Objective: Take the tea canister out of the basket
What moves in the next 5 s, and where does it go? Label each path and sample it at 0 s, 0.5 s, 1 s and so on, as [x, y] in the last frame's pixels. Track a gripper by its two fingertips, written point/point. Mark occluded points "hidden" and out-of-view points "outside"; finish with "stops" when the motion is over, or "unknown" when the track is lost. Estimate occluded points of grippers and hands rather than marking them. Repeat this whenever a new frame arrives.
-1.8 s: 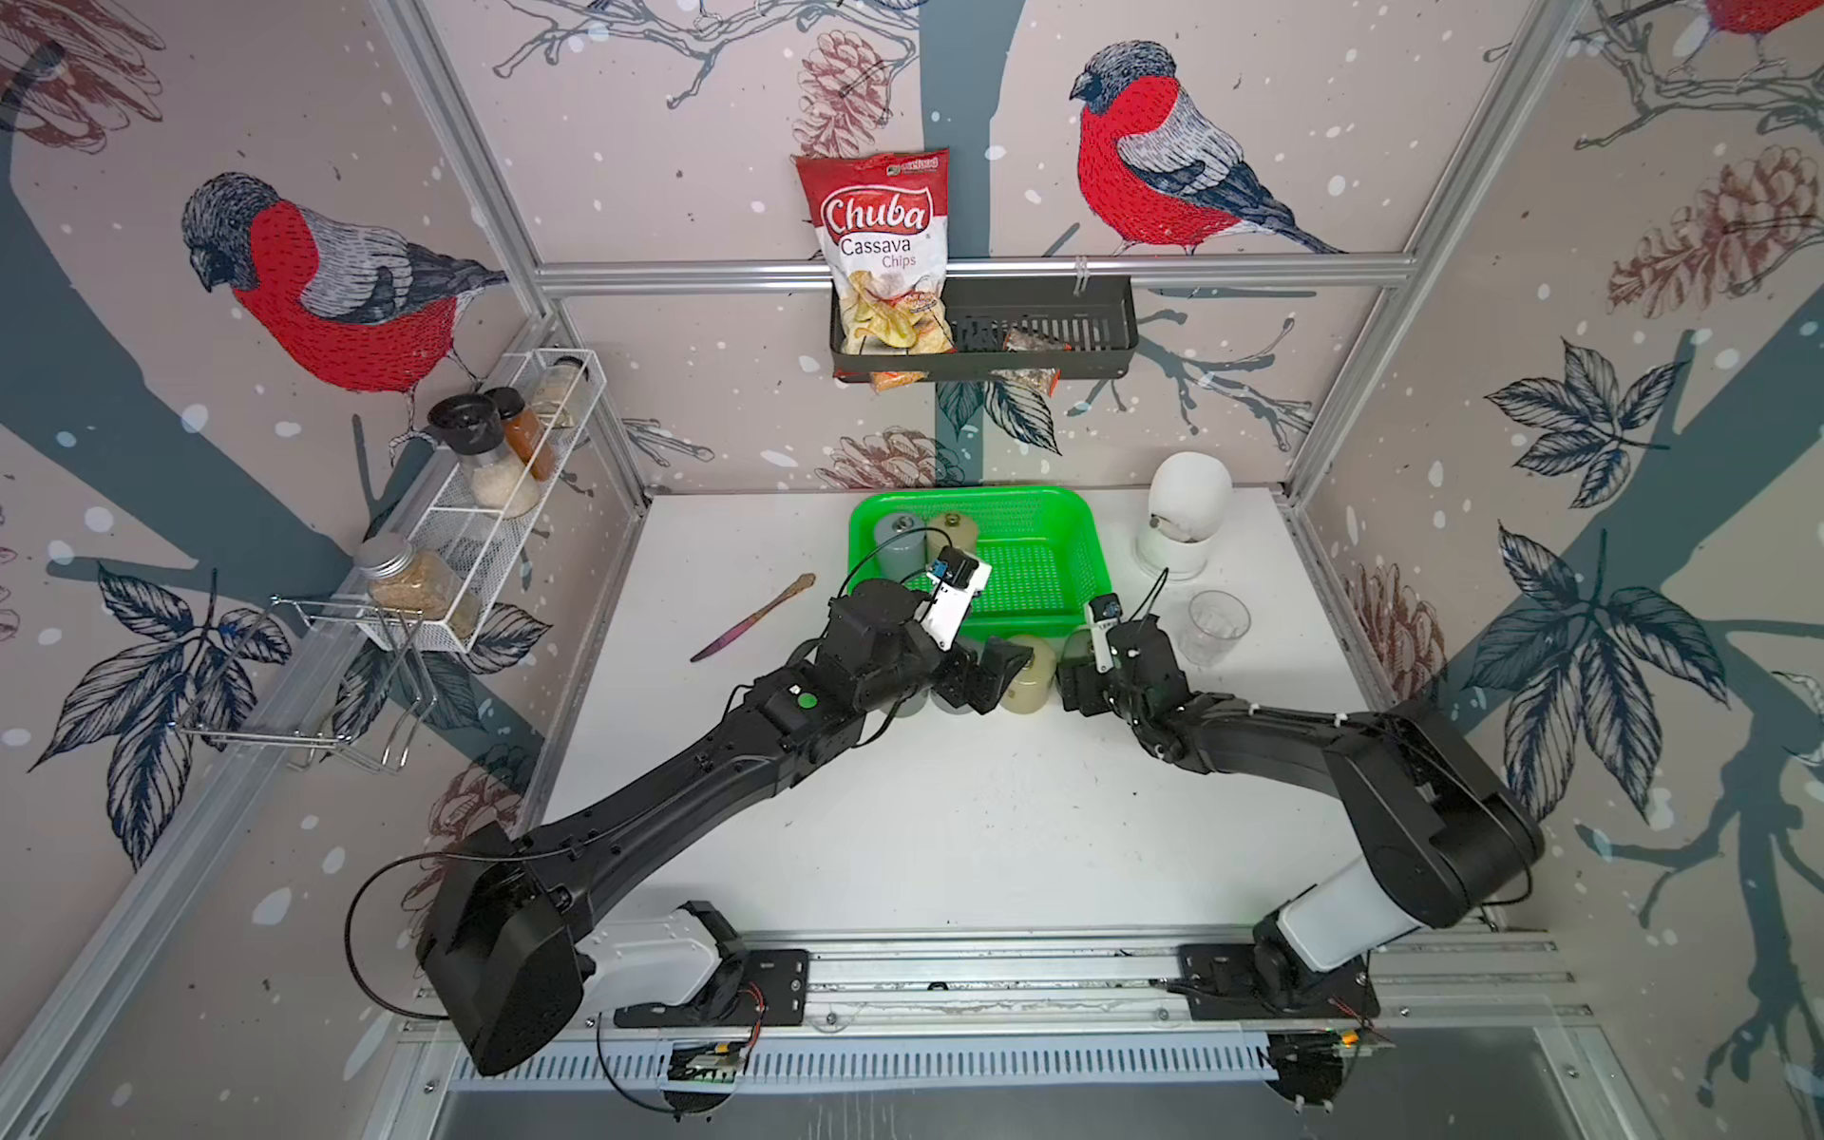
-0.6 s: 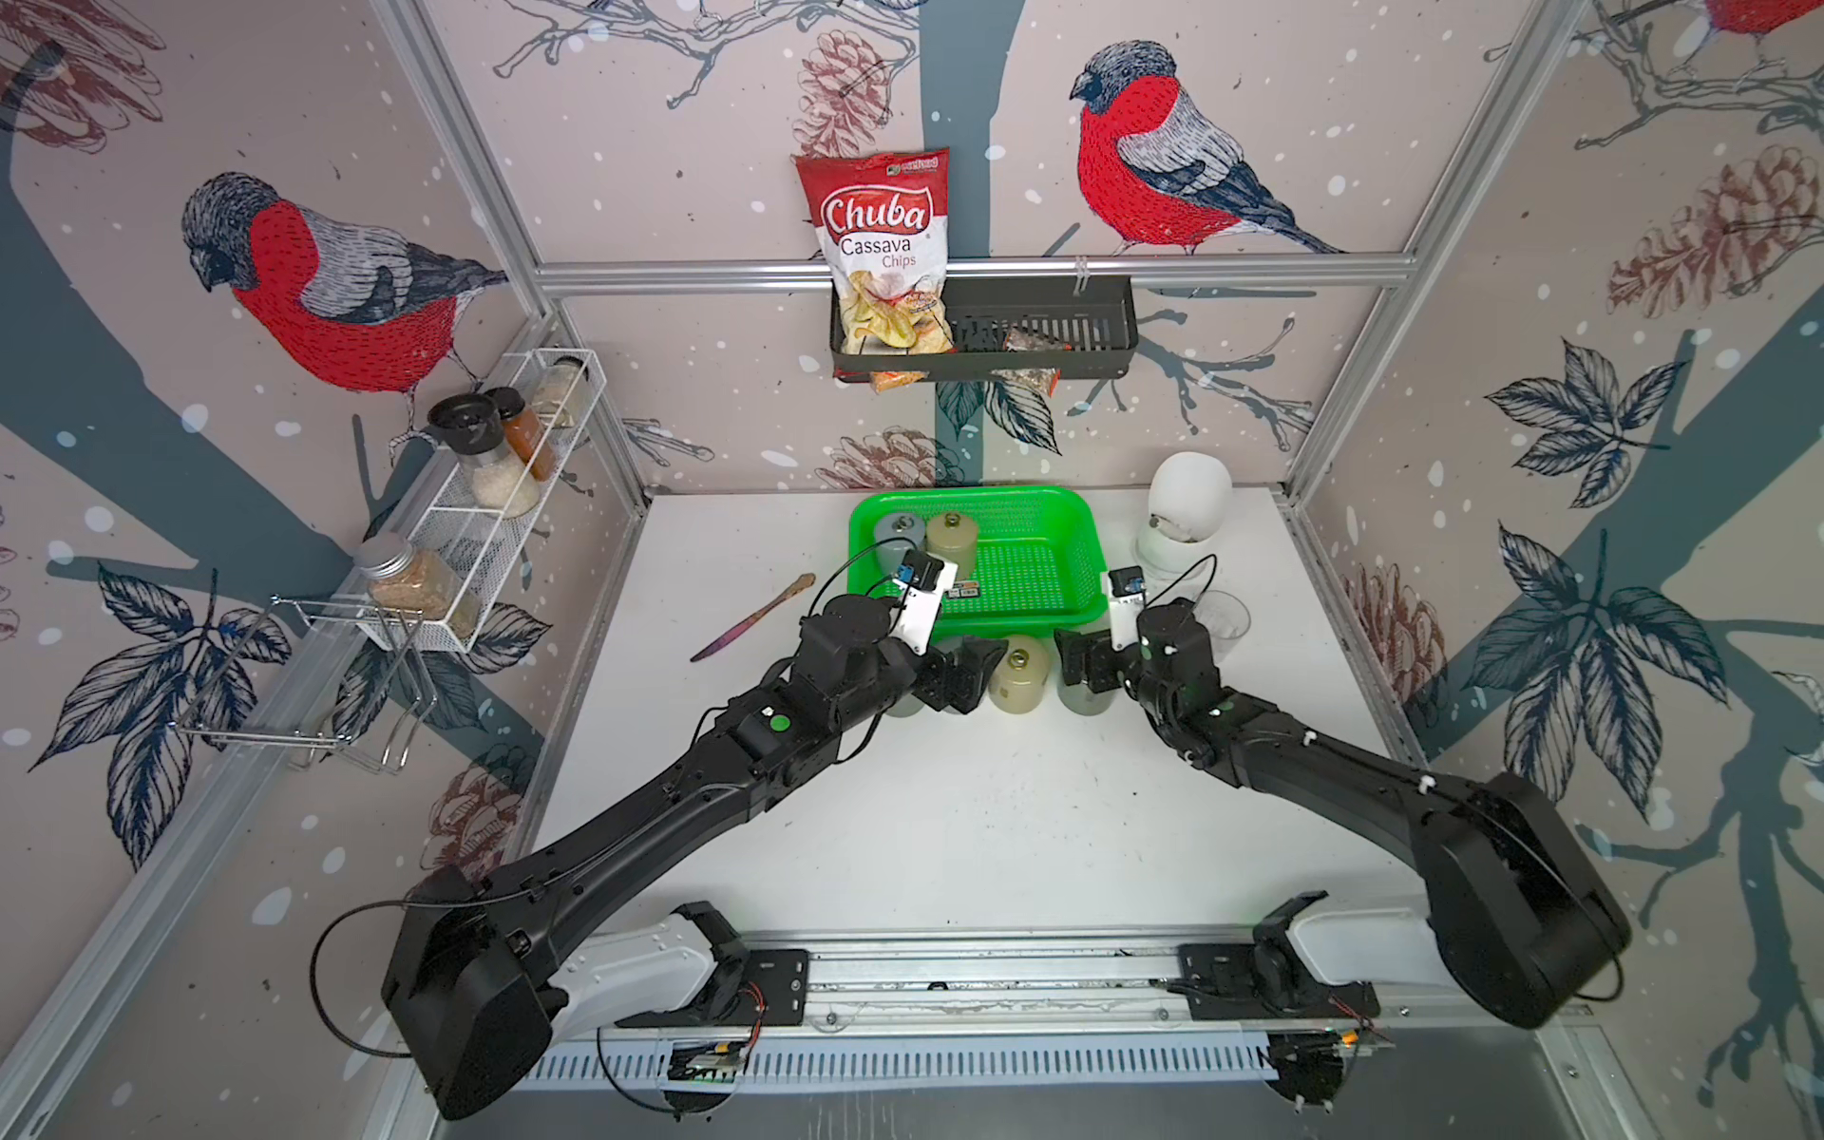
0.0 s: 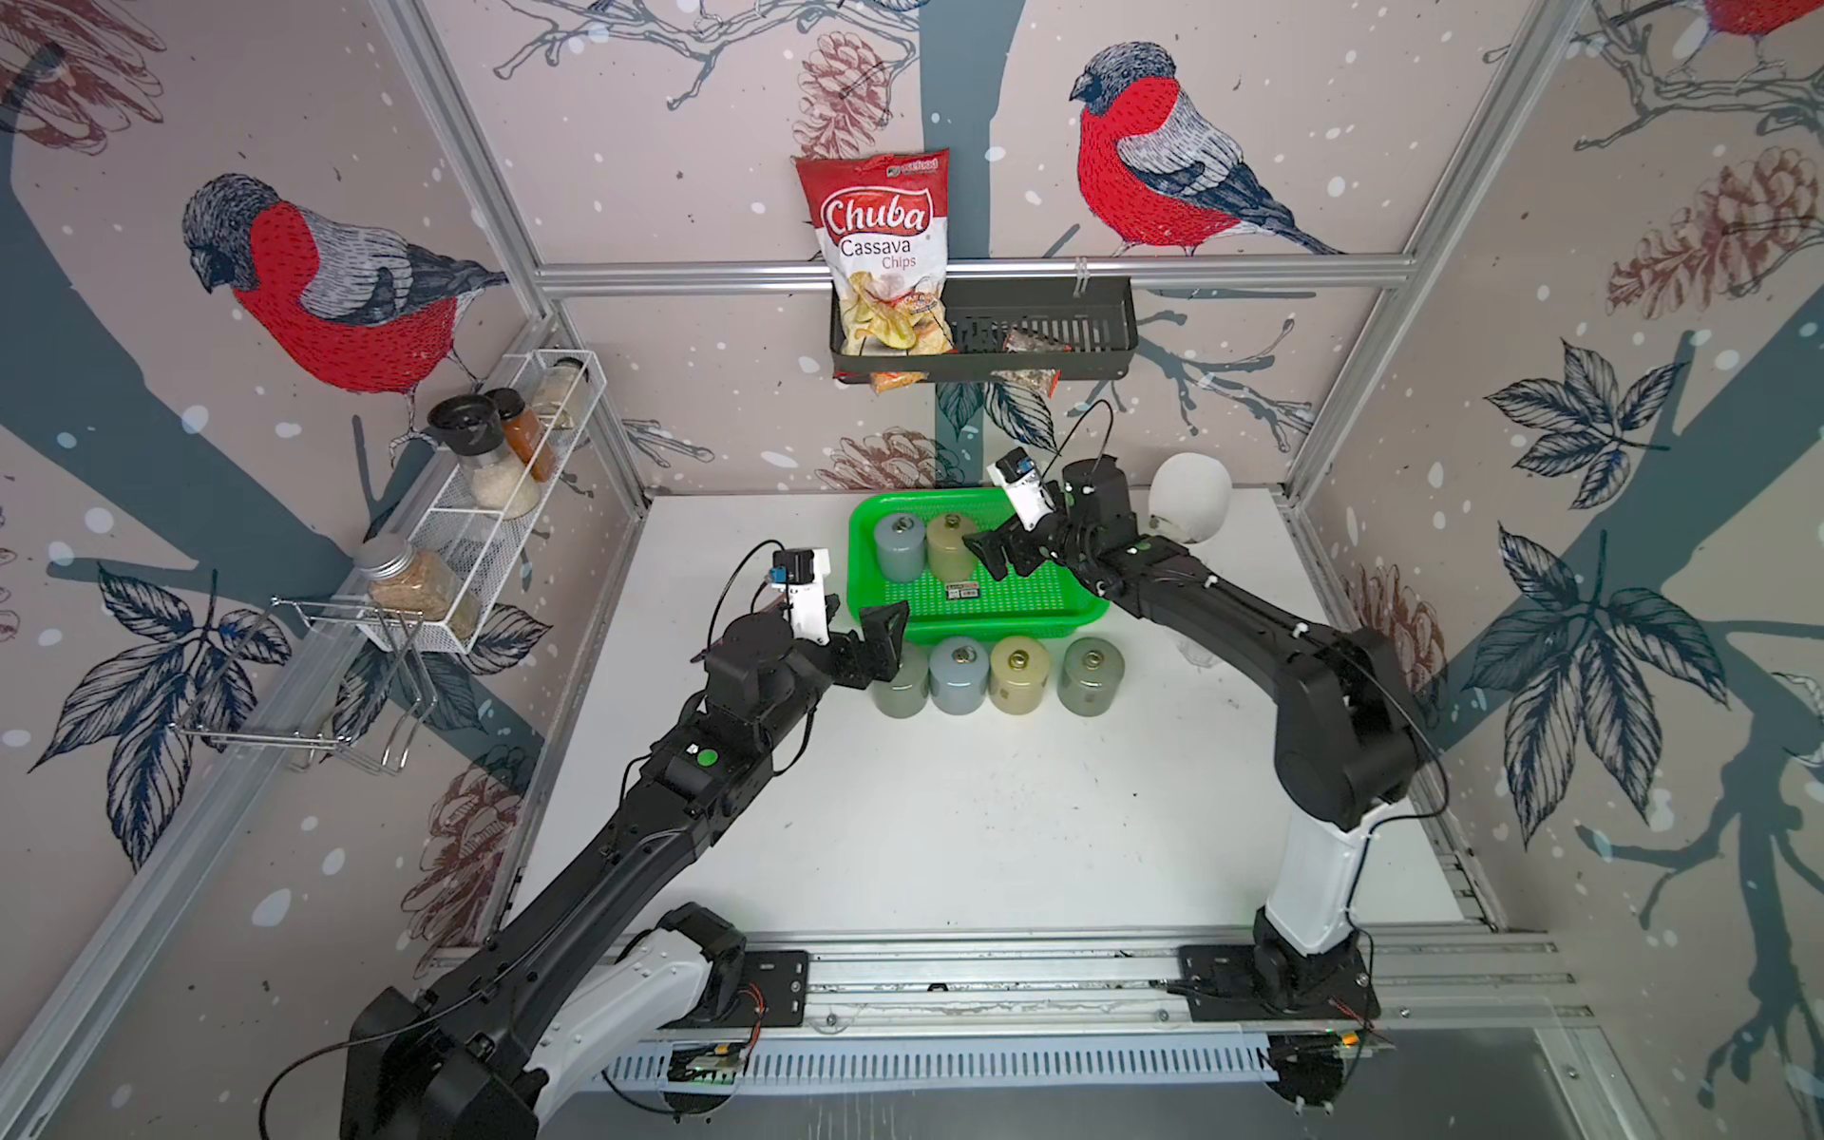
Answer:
yellow tea canister: [952, 544] [952, 544] [952, 544] [952, 544] [952, 547] [954, 545] [940, 569] [924, 675] [917, 740] stops
robot's left gripper: [838, 597]/[905, 605] [823, 602]/[888, 605] [826, 605]/[890, 608] [828, 607]/[891, 611] [828, 609]/[891, 613] [829, 602]/[892, 608] [825, 605]/[889, 613] [810, 626]/[877, 632] [829, 662]/[892, 668] [832, 675]/[894, 679] [827, 679]/[890, 681]
robot's right gripper: [966, 539]/[1013, 501] [941, 536]/[980, 502] [928, 550]/[964, 515] [930, 553]/[962, 523] [930, 554]/[961, 524] [936, 559]/[969, 527] [920, 581]/[956, 534] [904, 710]/[930, 646] [902, 764]/[933, 707] [896, 759]/[931, 710] [901, 748]/[937, 701]

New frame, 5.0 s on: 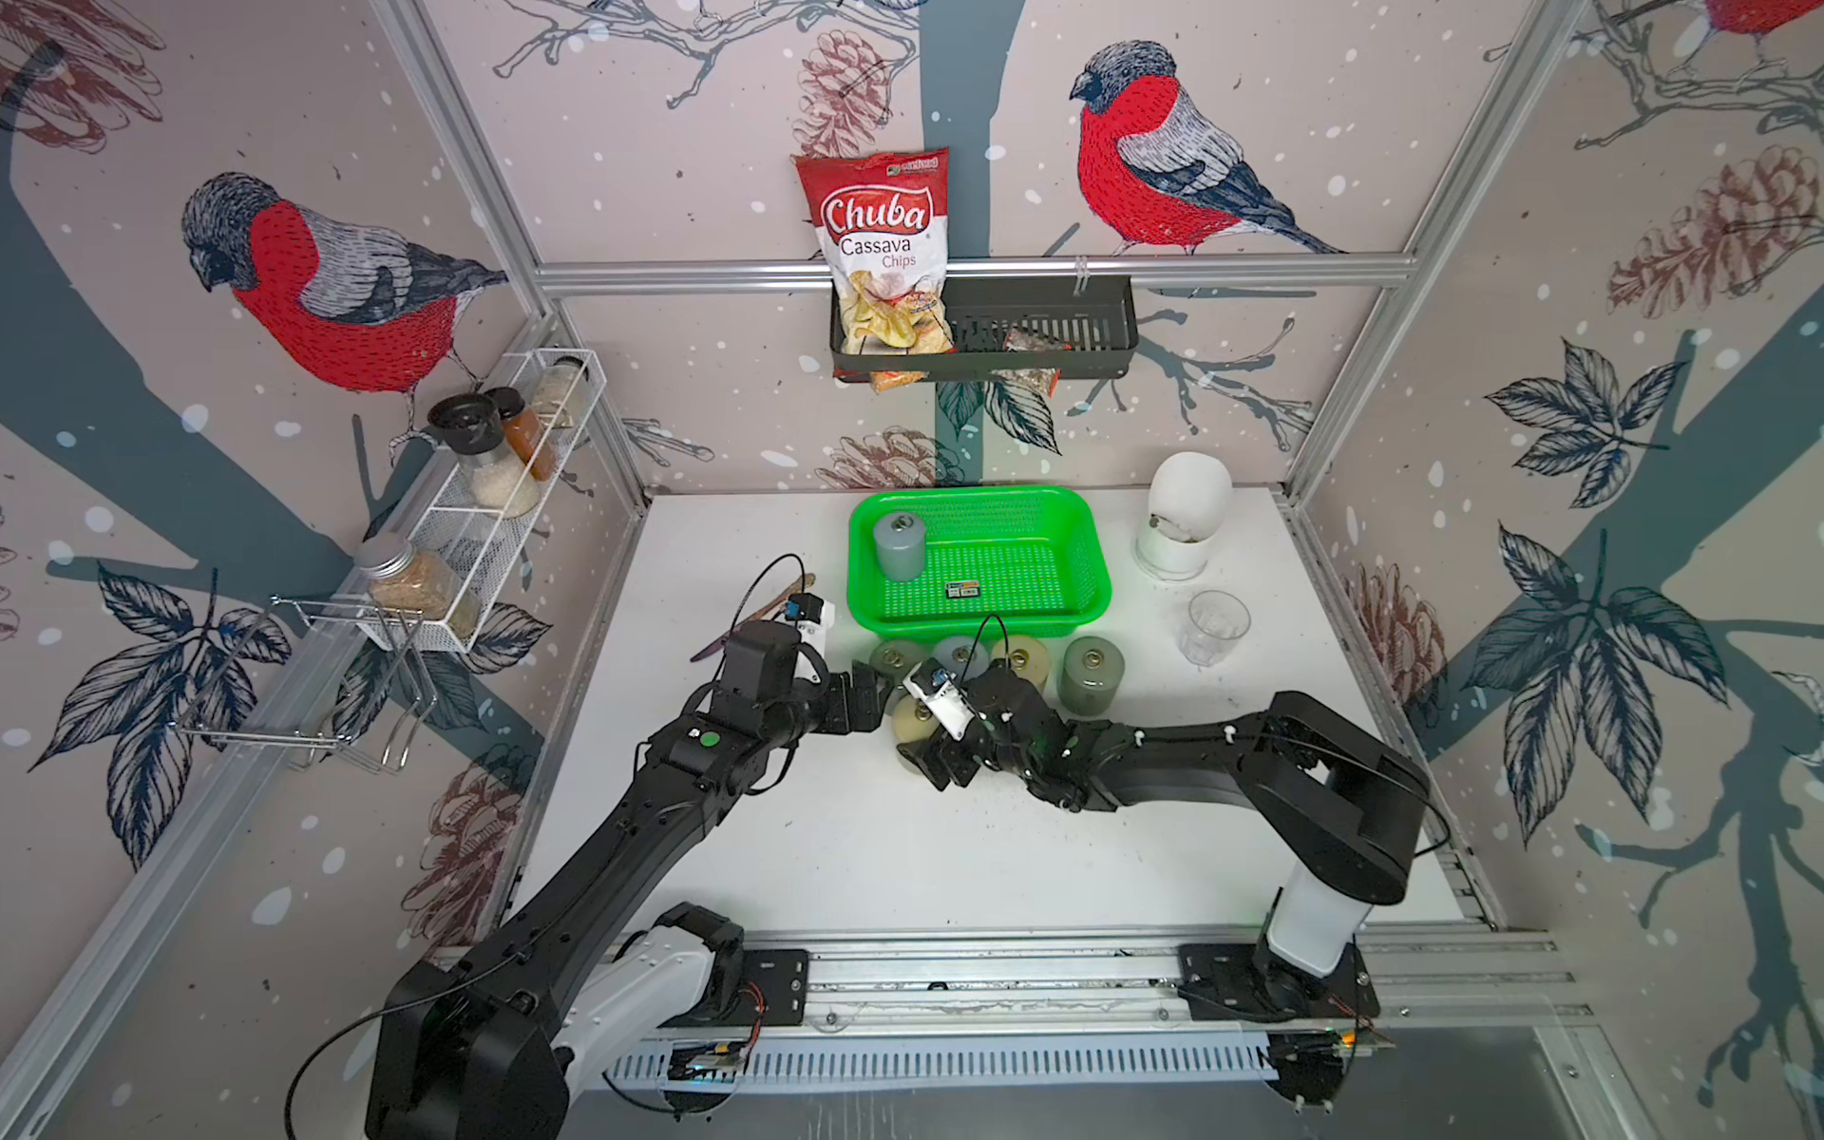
robot's left gripper: [829, 679]/[891, 681] [826, 677]/[890, 679] [825, 678]/[889, 679] [824, 671]/[888, 672] [816, 636]/[880, 640] [817, 629]/[880, 632] [821, 622]/[885, 622] stops
robot's right gripper: [901, 749]/[937, 702] [898, 745]/[934, 698] [893, 750]/[933, 697] [889, 746]/[931, 688] [911, 679]/[963, 624] [907, 557]/[952, 516] [882, 550]/[922, 515] [882, 556]/[920, 523] stops

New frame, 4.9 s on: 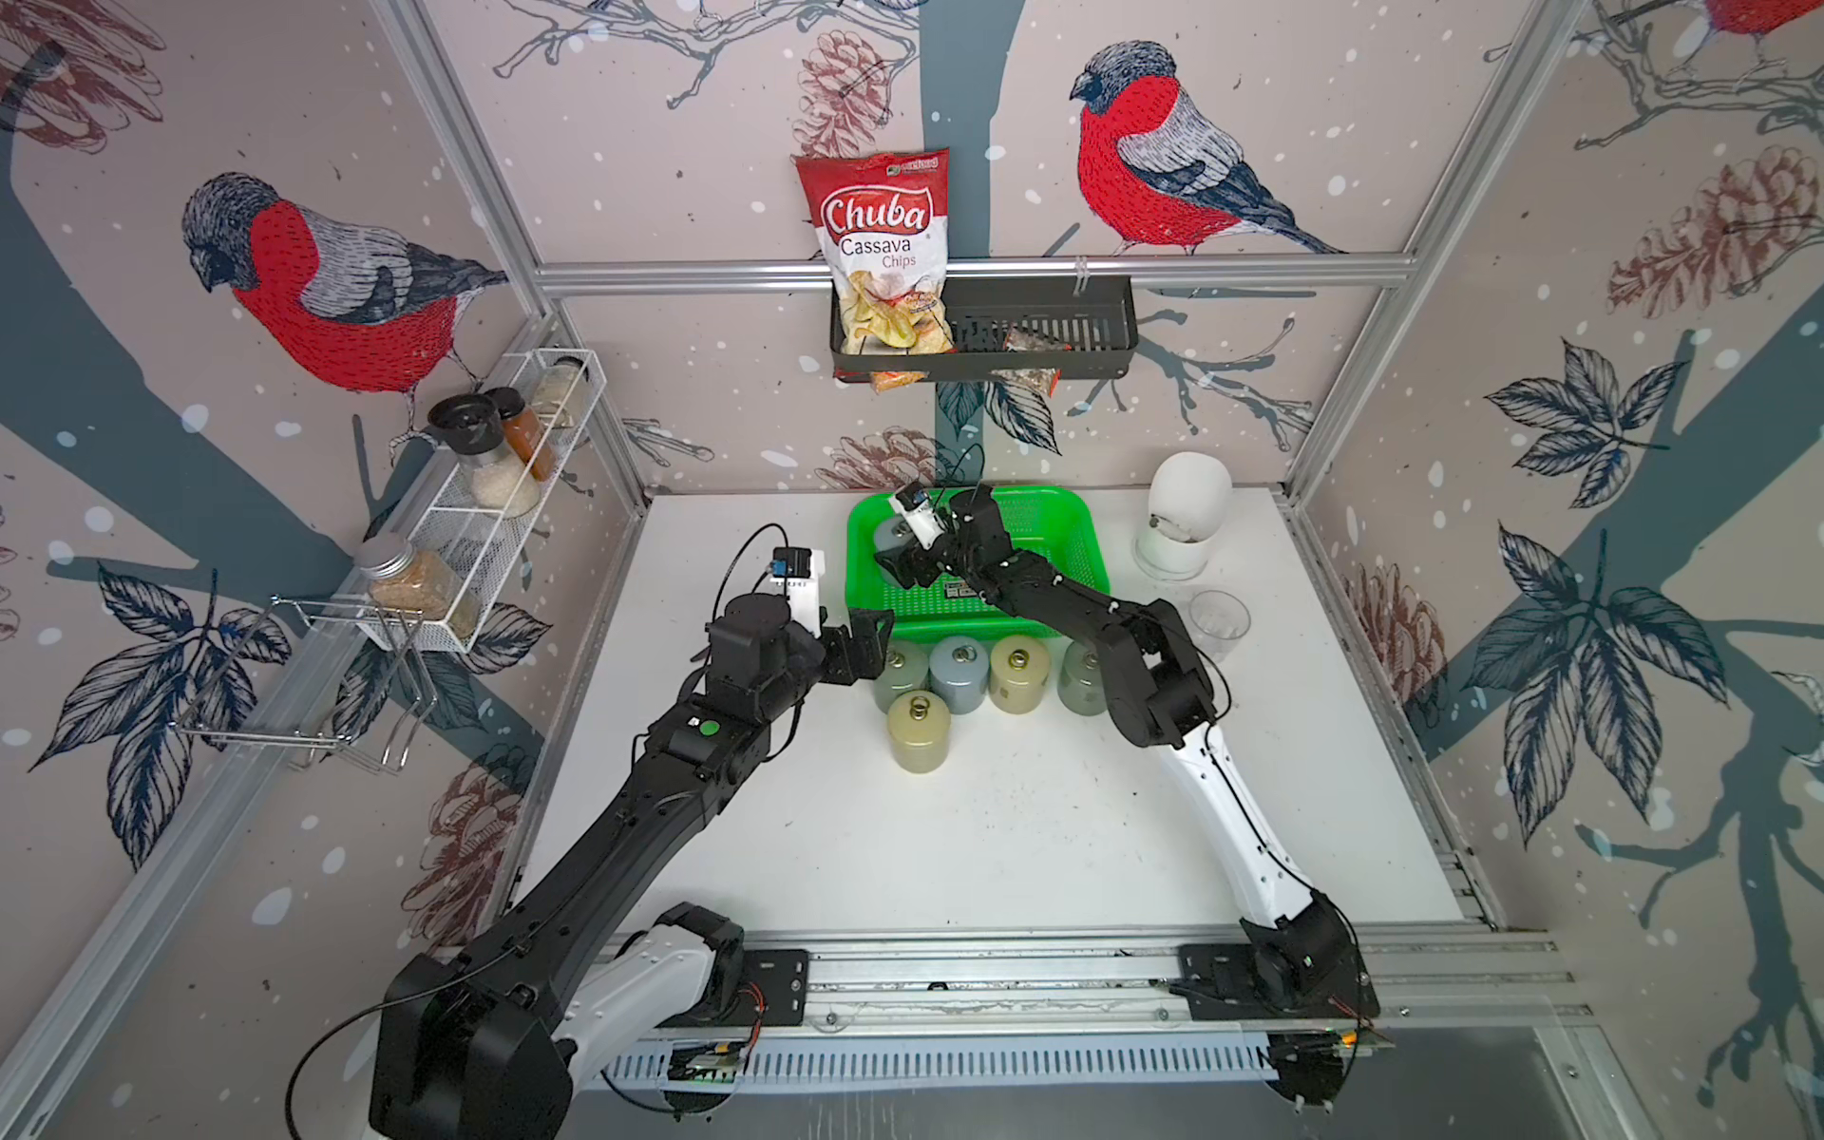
blue-grey tea canister: [901, 547] [928, 544] [961, 552] [1011, 617] [1013, 707] [999, 732] stops
robot's left gripper: [827, 611]/[891, 615] [838, 609]/[900, 614] [883, 604]/[944, 615] [912, 622]/[970, 643] [927, 639]/[981, 662] [917, 647]/[974, 668] [907, 645]/[966, 664] [903, 639]/[963, 657] [876, 621]/[941, 637] [725, 639]/[800, 630] [678, 679]/[752, 663]
robot's right gripper: [874, 557]/[906, 526] [891, 573]/[924, 542] [937, 524]/[978, 477] [988, 629]/[1029, 576] [989, 723]/[1027, 676] [972, 744]/[1011, 703] [959, 738]/[998, 698] [955, 740]/[1000, 692] [956, 731]/[1003, 679] [1097, 629]/[1166, 607] [1241, 650]/[1314, 680]

